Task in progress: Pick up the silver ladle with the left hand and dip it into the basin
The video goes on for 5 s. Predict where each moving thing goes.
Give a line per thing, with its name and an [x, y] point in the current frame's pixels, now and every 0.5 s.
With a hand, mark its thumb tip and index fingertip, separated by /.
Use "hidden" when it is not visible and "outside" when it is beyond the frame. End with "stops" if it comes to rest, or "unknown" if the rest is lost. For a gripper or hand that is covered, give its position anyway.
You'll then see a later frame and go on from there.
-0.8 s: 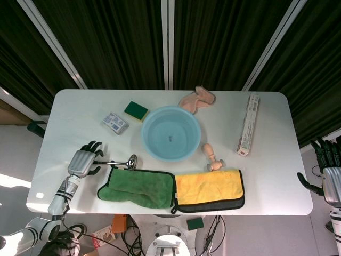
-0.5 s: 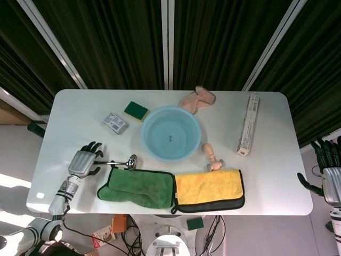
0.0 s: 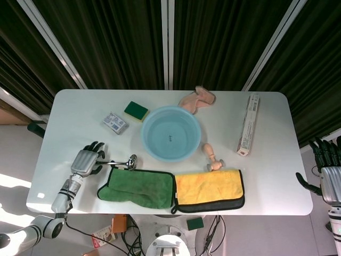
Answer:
silver ladle: [117, 163] [117, 163] [118, 162] [118, 162] [118, 158] [119, 147] [130, 133] [148, 132] [155, 131] [156, 133] [158, 135]
left robot hand: [101, 166]/[104, 158] [102, 165]/[103, 160] [102, 163]/[103, 160] [102, 162]/[103, 159] [102, 158]/[103, 156] [102, 146]/[102, 143] [110, 130]/[111, 127] [130, 127]/[131, 124] [139, 126]/[140, 122] [142, 128]/[144, 125] [144, 129]/[145, 126]
right robot hand: [297, 173]/[310, 142] [297, 173]/[310, 142] [297, 173]/[310, 142] [297, 173]/[310, 142] [297, 173]/[309, 142] [299, 173]/[312, 141] [304, 171]/[318, 140] [308, 171]/[323, 139] [311, 170]/[327, 138] stops

